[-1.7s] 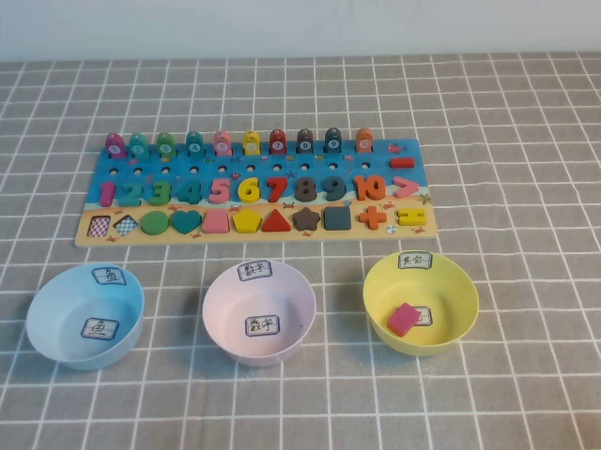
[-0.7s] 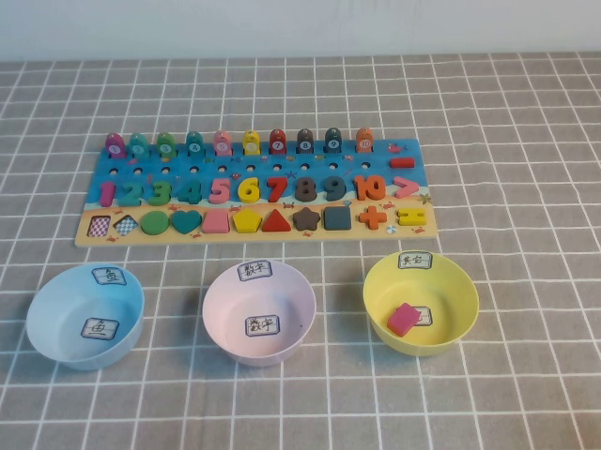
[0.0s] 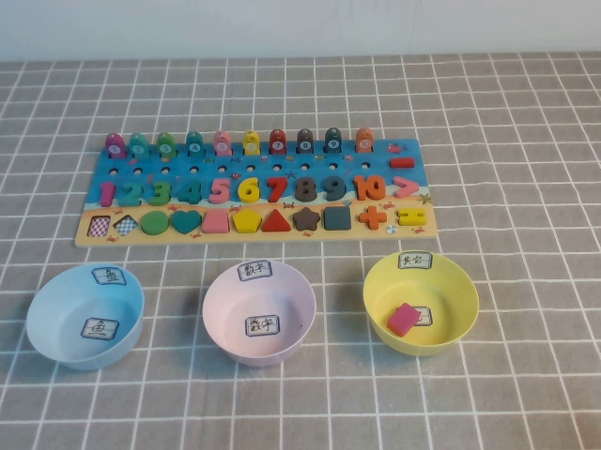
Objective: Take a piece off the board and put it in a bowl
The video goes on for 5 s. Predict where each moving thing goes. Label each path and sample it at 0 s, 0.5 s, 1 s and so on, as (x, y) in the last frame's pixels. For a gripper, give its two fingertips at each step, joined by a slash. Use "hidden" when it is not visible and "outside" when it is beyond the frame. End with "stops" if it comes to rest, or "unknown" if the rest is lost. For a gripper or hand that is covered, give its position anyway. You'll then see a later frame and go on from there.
robot's left gripper: outside outside outside (98, 197)/(98, 197) (172, 167)/(172, 167) (146, 186)/(172, 190) (136, 173)/(164, 174) (139, 189)/(163, 190) (143, 192)/(167, 192) (148, 192)/(171, 193) (149, 192)/(172, 193)

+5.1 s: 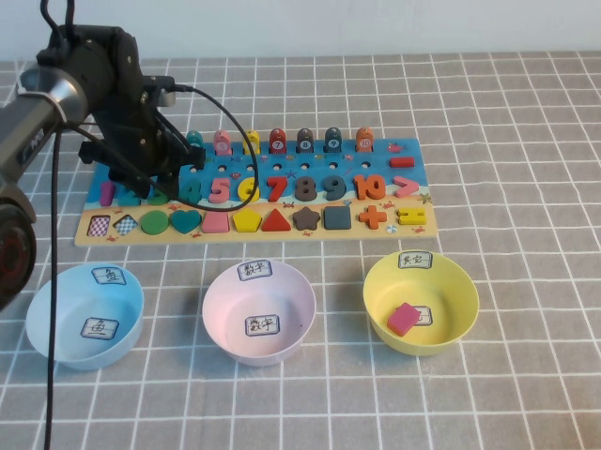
green number 3 piece: (160, 193) (160, 193) (160, 193) (160, 193) (160, 193) (160, 193) (160, 193) (160, 193) (160, 193) (160, 193) (157, 173)

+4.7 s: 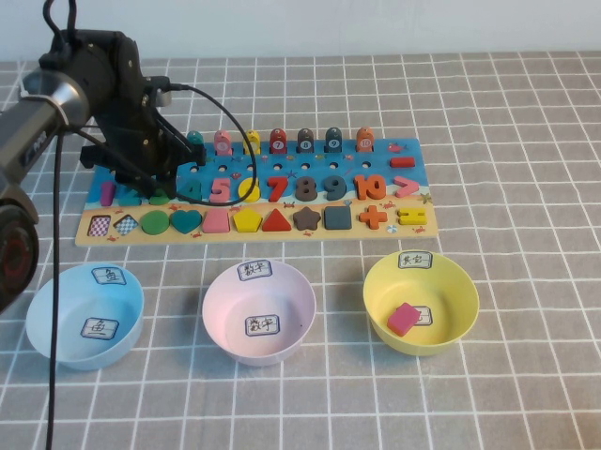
green number 3 piece: (160, 193) (155, 160) (151, 127) (186, 197) (220, 267) (250, 324) (261, 329) (258, 344) stops
robot's left gripper: (154, 192)/(168, 192) (153, 174)/(168, 173) (145, 120)/(161, 121) (131, 224)/(148, 229) (250, 302)/(263, 312) (250, 313)/(263, 322) (253, 316)/(267, 326) (242, 278)/(276, 301) (107, 225)/(108, 226) (31, 295)/(31, 295) (34, 265)/(34, 265)

